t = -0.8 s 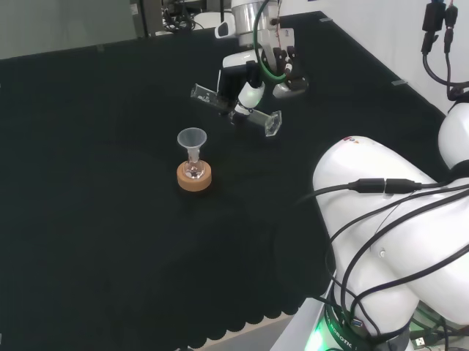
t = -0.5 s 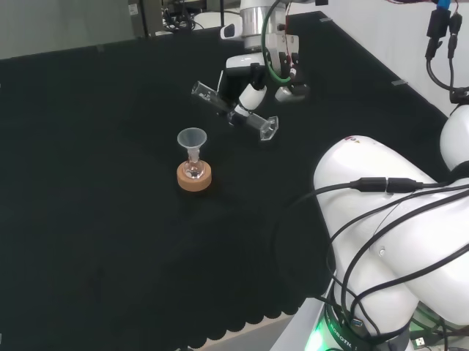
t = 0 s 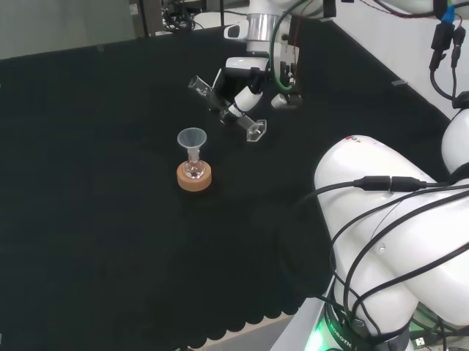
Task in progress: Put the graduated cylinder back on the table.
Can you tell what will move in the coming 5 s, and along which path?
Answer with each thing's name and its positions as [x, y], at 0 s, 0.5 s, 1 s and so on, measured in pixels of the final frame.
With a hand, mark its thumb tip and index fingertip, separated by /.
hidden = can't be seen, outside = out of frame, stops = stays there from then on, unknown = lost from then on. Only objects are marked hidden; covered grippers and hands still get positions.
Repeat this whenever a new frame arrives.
clear glass graduated cylinder: [226, 108] [224, 107] [213, 106] [203, 105] [201, 106] [205, 108] [208, 109] [212, 110] stops
white and black robot hand: [224, 119]/[213, 107] [219, 118]/[208, 103] [208, 117]/[198, 100] [198, 116]/[189, 98] [194, 116]/[188, 98] [197, 117]/[192, 100] [200, 118]/[196, 101] [203, 119]/[199, 102] [203, 120]/[200, 103] [205, 118]/[202, 102] [206, 116]/[200, 99]

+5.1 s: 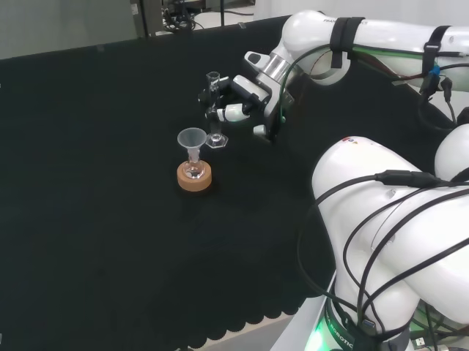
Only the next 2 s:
white and black robot hand: [206, 116]/[199, 98] [205, 111]/[199, 87] [209, 99]/[203, 67] [220, 80]/[220, 43] [234, 63]/[236, 20]

